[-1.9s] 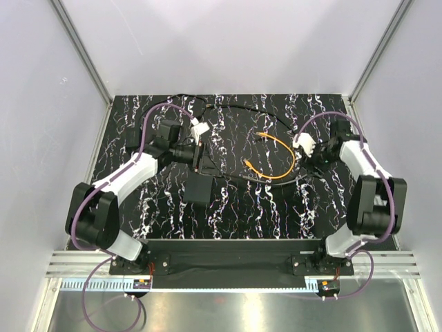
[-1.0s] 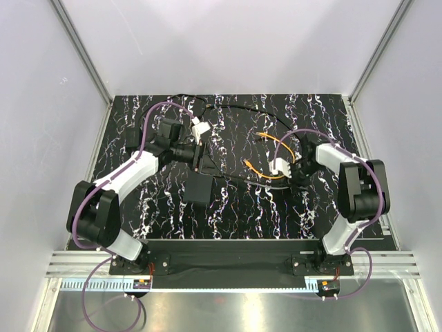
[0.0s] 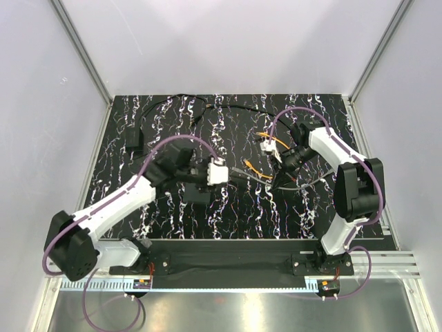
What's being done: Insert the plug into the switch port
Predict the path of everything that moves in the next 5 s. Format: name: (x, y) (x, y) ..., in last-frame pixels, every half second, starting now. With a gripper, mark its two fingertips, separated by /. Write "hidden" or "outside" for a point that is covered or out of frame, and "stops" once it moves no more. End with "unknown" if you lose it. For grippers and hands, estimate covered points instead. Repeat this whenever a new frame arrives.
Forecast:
grey cable with plug: (282, 185) (283, 190) (283, 191) (282, 178) (286, 184) (291, 188) (291, 195) (290, 199) (284, 206) (283, 210) (282, 213)
left gripper: (227, 184)/(228, 173) (229, 182)/(229, 171) (232, 185)/(233, 175) (235, 190)/(238, 184) (241, 205)/(244, 202) (244, 205)/(247, 201) (243, 207)/(246, 203) (239, 202)/(242, 198) (227, 176)/(230, 173) (222, 192)/(224, 188) (223, 205)/(225, 201)
right gripper: (274, 190)/(271, 187) (270, 194)/(267, 191) (269, 195)/(267, 192) (281, 180)/(278, 176) (289, 182)/(285, 174) (271, 201)/(269, 190) (257, 203)/(255, 195) (253, 205)/(250, 199) (251, 207)/(249, 202) stops

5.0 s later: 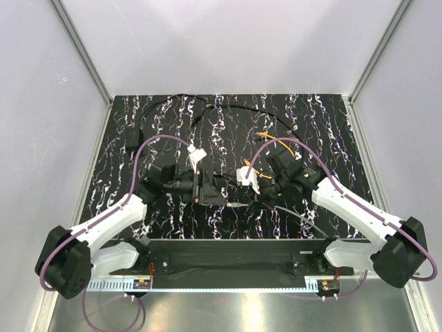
left gripper: (224, 205)/(227, 201) (229, 201)/(231, 197) (232, 204)/(233, 200) (232, 205)/(233, 201) (231, 209)/(232, 205) (230, 207)/(231, 203) (231, 205)/(232, 201) (232, 201)/(233, 198) (227, 193)/(228, 188) (203, 177)/(205, 172) (185, 173)/(190, 168)
right gripper: (251, 209)/(249, 205) (249, 211)/(247, 207) (248, 212)/(246, 208) (248, 214)/(245, 209) (248, 212)/(246, 208) (247, 211)/(245, 206) (245, 205)/(243, 200) (243, 204)/(241, 198) (243, 203)/(242, 198) (241, 203)/(240, 198) (234, 198)/(233, 193)

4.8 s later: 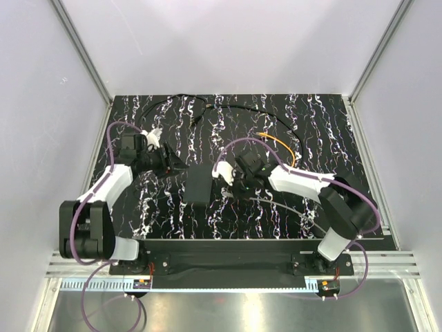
grey cable with plug: (278, 207) (276, 206) (273, 204) (273, 203) stops
left gripper: (185, 171)/(189, 166) (186, 176)/(191, 171) (187, 182)/(193, 177) (187, 183)/(193, 179) (188, 183)/(194, 178) (188, 181)/(194, 177) (188, 180)/(194, 177) stops
right gripper: (236, 199)/(235, 194) (232, 195)/(230, 190) (227, 191)/(226, 186) (225, 190)/(224, 185) (224, 189)/(223, 184) (223, 188)/(222, 183) (223, 188)/(221, 183) stops

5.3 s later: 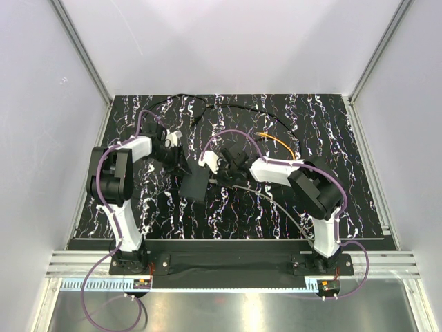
short orange cable: (275, 158) (275, 158) (275, 158) (275, 158) (275, 158) (275, 158) (275, 158) (275, 158) (261, 156) (284, 134) (264, 158)
left gripper: (186, 176)/(192, 174) (186, 176)/(193, 173) (186, 175)/(193, 171) (184, 178)/(191, 174) (176, 166)/(182, 162) (174, 149)/(178, 145) (176, 150)/(180, 147) (177, 151)/(181, 147) (179, 147)/(183, 144) (190, 132)/(193, 128) (221, 146)/(223, 141)
right gripper: (220, 185)/(219, 181) (220, 185)/(219, 180) (220, 184)/(218, 179) (217, 188)/(215, 182) (231, 175)/(227, 168) (248, 167)/(242, 159) (265, 145)/(259, 137) (267, 140)/(263, 135) (269, 133)/(266, 129) (279, 112)/(275, 109) (258, 135)/(254, 137)

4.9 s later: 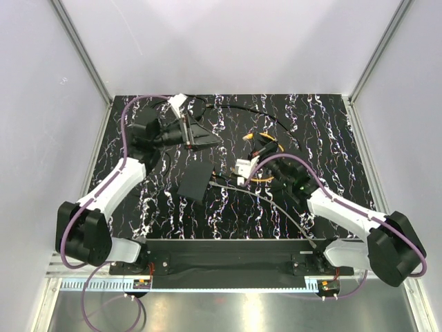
short orange cable: (264, 158) (261, 155) (255, 158) (252, 162) (250, 166) (254, 175) (252, 178) (251, 179) (251, 179) (259, 166) (273, 142)
left gripper: (219, 145)/(221, 140) (232, 152)/(234, 146) (240, 153)/(242, 148) (237, 158)/(239, 154) (230, 165)/(234, 162) (230, 179)/(234, 175) (230, 184)/(234, 179) (229, 185)/(233, 180) (229, 185)/(233, 181) (217, 164)/(220, 160) (194, 158)/(198, 154)
right gripper: (258, 135)/(255, 136) (253, 138)/(250, 140) (249, 143)/(246, 145) (250, 151)/(247, 151) (253, 160)/(250, 157) (245, 177)/(244, 173) (242, 181)/(241, 176) (239, 183)/(238, 178) (239, 183)/(238, 178) (255, 161)/(253, 156) (255, 156)/(253, 152)

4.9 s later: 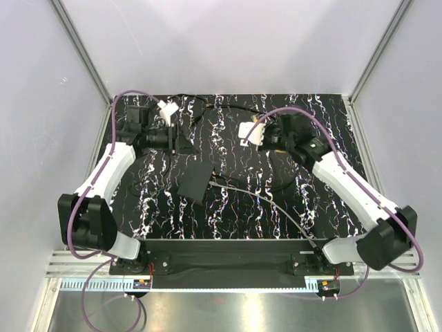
short orange cable: (276, 137) (253, 179) (248, 183) stops
left gripper: (196, 154)/(199, 151) (183, 182)/(189, 178) (179, 189)/(186, 184) (179, 191)/(186, 185) (179, 191)/(187, 186) (179, 191)/(187, 186) (178, 191)/(185, 187) (178, 192)/(185, 188) (179, 193)/(187, 189) (180, 193)/(187, 189) (183, 192)/(191, 188)
right gripper: (258, 151)/(256, 147) (232, 193)/(229, 189) (223, 201)/(221, 197) (219, 200)/(218, 195) (219, 200)/(218, 195) (218, 199)/(217, 194) (217, 199)/(215, 194) (216, 199)/(215, 194) (216, 197)/(214, 192) (215, 196)/(213, 192) (219, 196)/(218, 191)

